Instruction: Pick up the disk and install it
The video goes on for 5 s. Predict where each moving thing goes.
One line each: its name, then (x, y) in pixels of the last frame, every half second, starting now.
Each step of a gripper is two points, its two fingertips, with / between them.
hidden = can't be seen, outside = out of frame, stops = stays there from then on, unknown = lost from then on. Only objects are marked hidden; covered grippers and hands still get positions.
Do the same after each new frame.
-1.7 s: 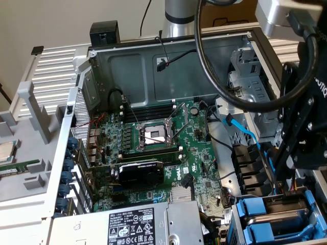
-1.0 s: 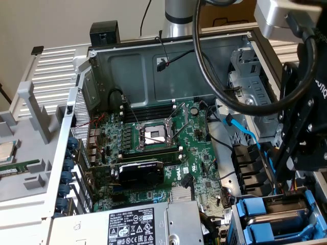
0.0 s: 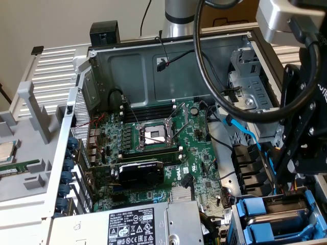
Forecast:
black robot gripper: (281, 185)/(271, 164) (281, 185)/(271, 164) (279, 186)/(271, 165) (277, 187)/(269, 166) (274, 188)/(267, 168) (271, 190)/(265, 170) (269, 192)/(263, 173) (271, 193)/(265, 174) (274, 194)/(267, 176) (275, 195)/(269, 177) (276, 196)/(270, 179)

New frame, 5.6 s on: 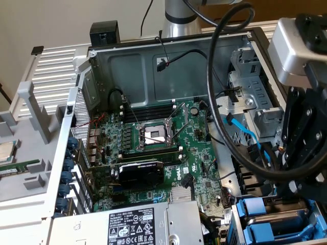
black robot gripper: (278, 199)/(271, 182) (275, 199)/(269, 184) (273, 199)/(267, 184) (272, 199)/(267, 185) (271, 199)/(266, 185) (270, 198)/(265, 185) (269, 198)/(264, 185) (269, 198)/(265, 186) (270, 198)/(266, 186) stops

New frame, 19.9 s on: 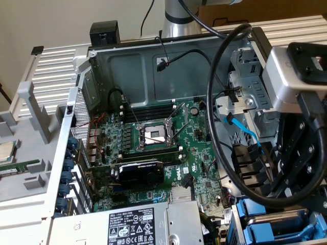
black robot gripper: (270, 206)/(266, 194) (270, 206)/(266, 194) (270, 206)/(266, 194) (270, 206)/(266, 194) (270, 206)/(266, 194) (270, 206)/(266, 194) (270, 205)/(267, 196) (270, 204)/(268, 197) (271, 201)/(269, 194) (275, 194)/(273, 188) (278, 187)/(276, 181)

